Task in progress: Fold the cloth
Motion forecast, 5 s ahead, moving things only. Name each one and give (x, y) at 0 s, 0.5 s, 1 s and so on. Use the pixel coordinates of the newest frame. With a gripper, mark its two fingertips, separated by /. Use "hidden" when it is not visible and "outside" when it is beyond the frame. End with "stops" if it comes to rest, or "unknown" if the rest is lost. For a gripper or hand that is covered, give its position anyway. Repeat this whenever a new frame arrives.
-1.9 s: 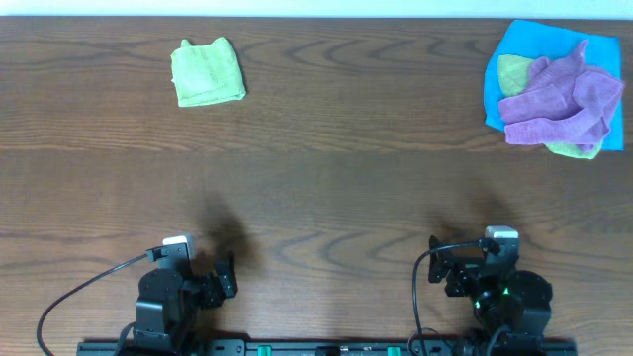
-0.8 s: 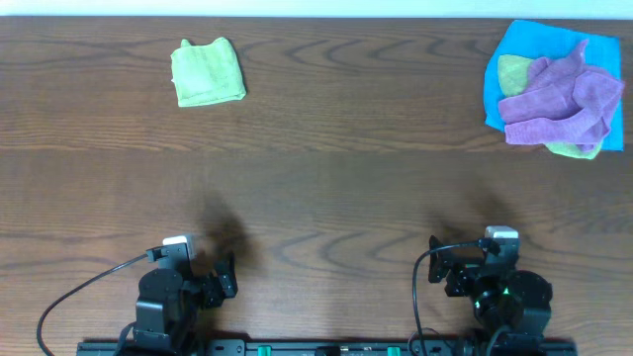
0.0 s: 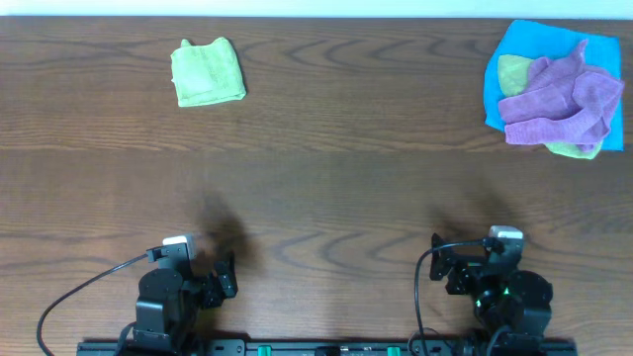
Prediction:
purple cloth: (554, 105) (554, 105) (554, 105) (554, 105) (554, 105) (534, 97) (408, 73) (373, 106) (395, 87) (401, 94) (390, 99)
robot's right gripper: (435, 236)/(480, 240) (482, 212)/(527, 237) (561, 131)/(609, 170) (566, 102)/(604, 132) (578, 116)/(578, 116) (560, 114)/(560, 114) outside (373, 75)/(373, 75) (424, 1)/(424, 1) (402, 69)/(402, 69) outside

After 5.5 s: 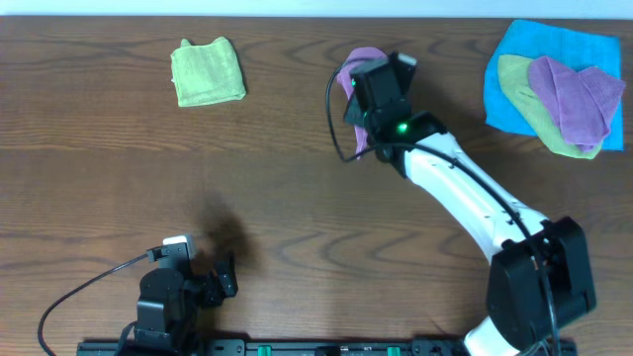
purple cloth: (376, 102) (364, 133) (353, 149) (352, 147) (352, 148) (352, 148) (354, 150) (366, 161) (379, 172) stops
robot's right gripper: (369, 101)/(369, 101) (367, 197)/(367, 197) (356, 198)/(392, 218) (366, 184)/(405, 201) (374, 152)/(396, 159) (372, 143)/(398, 151) (379, 148)/(393, 155) (393, 160)/(393, 160) (436, 217)/(436, 217) (417, 212)/(460, 235) (382, 224)/(426, 230)

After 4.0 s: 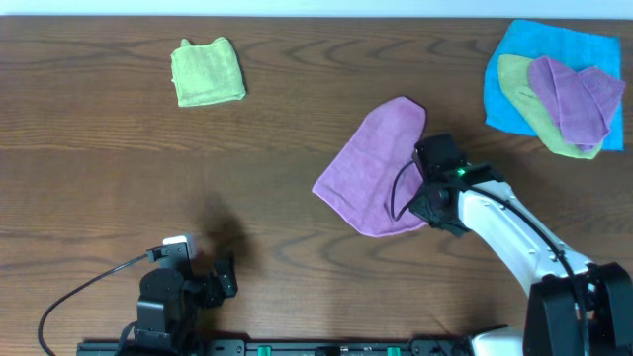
robot's left gripper: (190, 261)/(232, 254) (190, 261)/(232, 254) (190, 261)/(232, 254) (208, 252)/(240, 237) (249, 224)/(274, 215) (307, 217)/(342, 212) (310, 195)/(345, 192) (325, 188)/(359, 186) (321, 195)/(358, 194) (311, 203)/(350, 203) (311, 203)/(349, 204)
robot's right gripper: (436, 217)/(436, 217) (417, 212)/(460, 235) (382, 224)/(426, 230) (377, 221)/(419, 227) (373, 222)/(415, 231) (373, 222)/(415, 232) (373, 223)/(415, 229) (372, 222)/(414, 226) (385, 224)/(430, 227) (419, 224)/(465, 243) (421, 211)/(447, 244)

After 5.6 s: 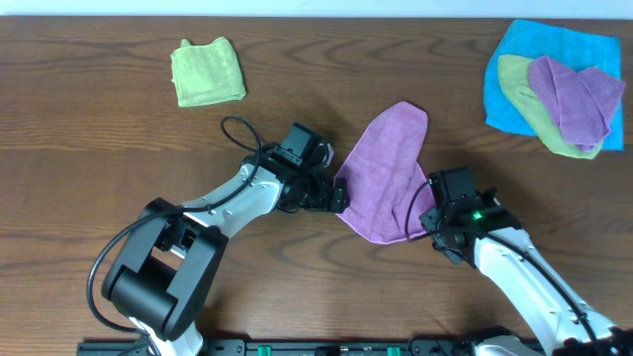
purple cloth: (386, 178) (386, 178) (386, 178) (386, 178) (387, 178) (377, 179) (363, 175) (361, 150) (357, 162) (372, 183) (386, 200)
robot's left gripper: (311, 204)/(349, 204) (310, 207)/(348, 206) (311, 207)/(348, 208) (313, 209)/(351, 209) (326, 206)/(354, 207) (336, 208)/(336, 208) (294, 215)/(297, 215) (280, 164)/(286, 163) (260, 155)/(268, 155) (274, 181)/(285, 181) (269, 205)/(294, 207)
robot's right gripper: (436, 223)/(446, 236) (436, 214)/(448, 228) (438, 215)/(445, 224) (441, 219)/(442, 220) (439, 220)/(439, 220) (438, 222)/(438, 222) (431, 199)/(431, 199) (438, 126)/(438, 126) (439, 150)/(439, 150) (442, 178)/(442, 178) (449, 220)/(478, 232)

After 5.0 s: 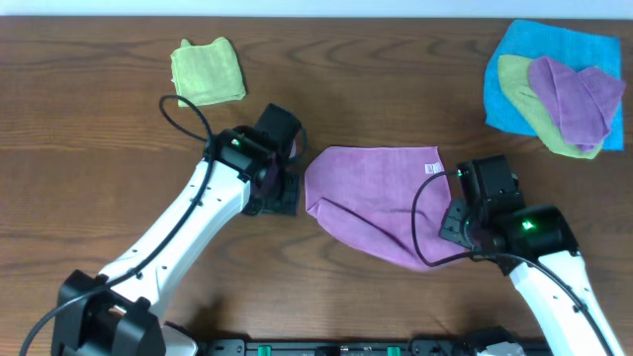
robot's left gripper: (269, 205)/(294, 207) (298, 207)/(322, 211) (303, 202)/(323, 202) (310, 196)/(331, 195) (296, 188)/(315, 186) (292, 194)/(309, 192) (287, 194)/(304, 191) stops
robot's right gripper: (449, 220)/(478, 232) (393, 217)/(438, 226) (357, 265)/(392, 238) (349, 253)/(379, 229) (340, 252)/(362, 231) (346, 241)/(359, 230) (348, 251)/(360, 239) (335, 260)/(343, 252) (326, 251)/(337, 240) (345, 236)/(347, 233) (330, 233)/(333, 231)

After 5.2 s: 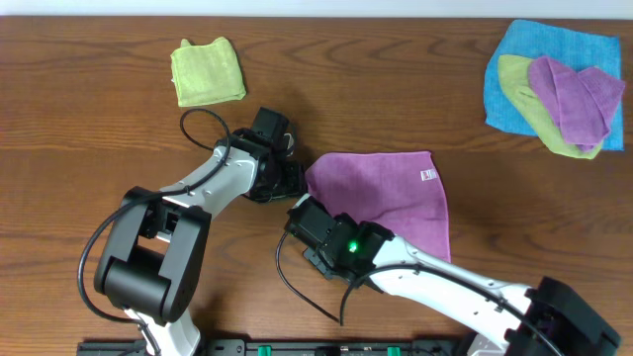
purple cloth: (384, 211) (388, 208) (389, 208) (390, 208) (390, 208) (391, 208) (389, 211) (382, 216) (377, 221) stops
robot's left gripper: (284, 195)/(308, 191) (284, 195)/(309, 190) (281, 197)/(310, 191) (281, 197)/(310, 191) (281, 197)/(310, 191) (281, 197)/(310, 191) (279, 196)/(311, 190) (271, 195)/(311, 188) (256, 193)/(297, 189) (255, 193)/(296, 189) (274, 198)/(314, 194)
robot's right gripper: (324, 241)/(327, 239) (356, 206)/(360, 204) (354, 216)/(396, 197) (342, 220)/(374, 206) (344, 216)/(366, 207) (355, 215)/(360, 213) (354, 215)/(355, 215) (338, 232)/(340, 231) (319, 258)/(323, 254) (294, 299)/(328, 264) (338, 232)/(388, 219)

